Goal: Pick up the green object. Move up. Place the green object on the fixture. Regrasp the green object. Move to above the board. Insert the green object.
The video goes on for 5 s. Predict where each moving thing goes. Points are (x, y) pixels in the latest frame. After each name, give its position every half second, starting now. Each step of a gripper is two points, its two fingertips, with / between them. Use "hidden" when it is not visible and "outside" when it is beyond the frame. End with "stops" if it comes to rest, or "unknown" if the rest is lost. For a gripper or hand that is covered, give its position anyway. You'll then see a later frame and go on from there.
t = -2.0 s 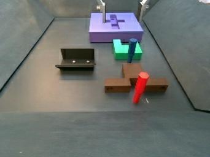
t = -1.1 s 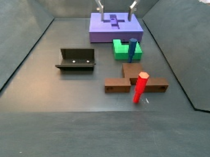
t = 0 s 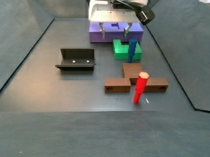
green U-shaped block: (127, 49) (127, 49) (127, 49) (127, 49) (127, 49) (126, 48) (128, 37) (110, 25) (92, 32) (84, 39) (80, 44)
gripper: (104, 38)/(123, 38) (106, 45)/(125, 44) (112, 45)/(120, 45) (110, 44)/(118, 44) (110, 45)/(119, 45) (110, 44)/(118, 44) (110, 33)/(118, 33) (92, 18)/(102, 19) (77, 23)/(87, 23) (70, 30)/(80, 30) (61, 36)/(72, 37)

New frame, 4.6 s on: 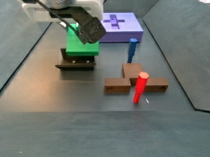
green U-shaped block: (83, 40) (80, 45) (76, 50) stops
gripper: (68, 31)/(79, 31) (60, 38)/(71, 39) (61, 40)/(71, 41) (50, 29)/(75, 30) (45, 21)/(71, 21) (40, 19)/(68, 21) (41, 13)/(68, 15) (48, 28)/(74, 28) (52, 37)/(76, 36) (55, 45)/(78, 44) (55, 46)/(78, 45)

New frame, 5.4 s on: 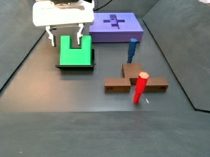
gripper: (54, 46)/(78, 45) (60, 45)/(71, 45) (62, 46)/(72, 45) (62, 46)/(72, 45) (62, 40)/(72, 39) outside outside outside outside outside outside

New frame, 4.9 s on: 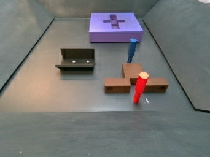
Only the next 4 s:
green U-shaped block: hidden (114, 1) (112, 2) (112, 4) (111, 5) (114, 9) (115, 10) (117, 10) (116, 12)
gripper: outside outside outside outside outside (100, 1)/(109, 1) (102, 3)/(110, 3) (104, 2)/(112, 3) (104, 6)/(112, 7)

